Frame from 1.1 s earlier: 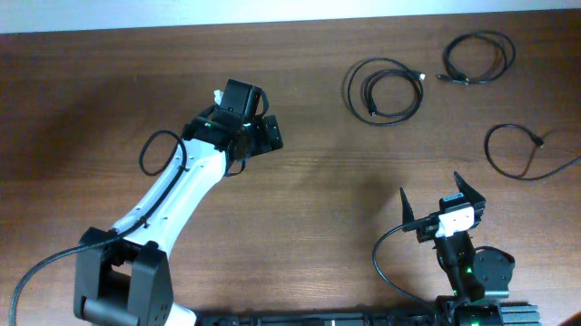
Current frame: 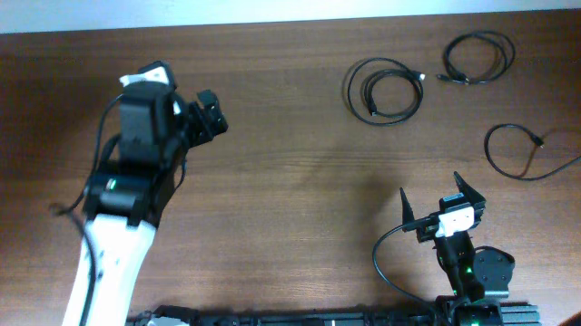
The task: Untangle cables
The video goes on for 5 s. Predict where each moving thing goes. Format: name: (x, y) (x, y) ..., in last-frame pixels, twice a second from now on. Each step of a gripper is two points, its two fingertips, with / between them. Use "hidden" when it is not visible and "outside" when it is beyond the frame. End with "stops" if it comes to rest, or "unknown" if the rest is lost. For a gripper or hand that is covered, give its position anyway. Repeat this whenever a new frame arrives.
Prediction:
robot's left gripper: (171, 115)/(216, 98) (114, 148)/(169, 129) (99, 169)/(155, 149) (96, 176)/(152, 156) (84, 307)/(138, 283) (82, 324)/(135, 303) outside/(138, 313) (88, 248)/(134, 228) (124, 204)/(163, 185) (137, 202)/(174, 184) (136, 199)/(183, 187)

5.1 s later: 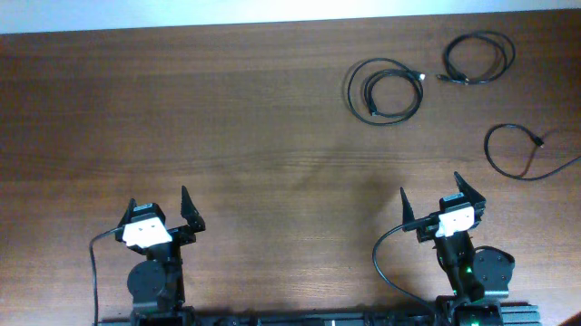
robot's left gripper: (137, 199)/(183, 188) (145, 194)/(194, 190) (162, 188)/(211, 195) (154, 192)/(202, 191) stops
robot's right gripper: (404, 188)/(452, 174) (404, 188)/(452, 174) (404, 188)/(452, 174) (404, 188)/(452, 174) (404, 188)/(452, 174) (404, 188)/(452, 174) (404, 188)/(452, 174) (422, 180)/(470, 180) (426, 179)/(474, 182) stops

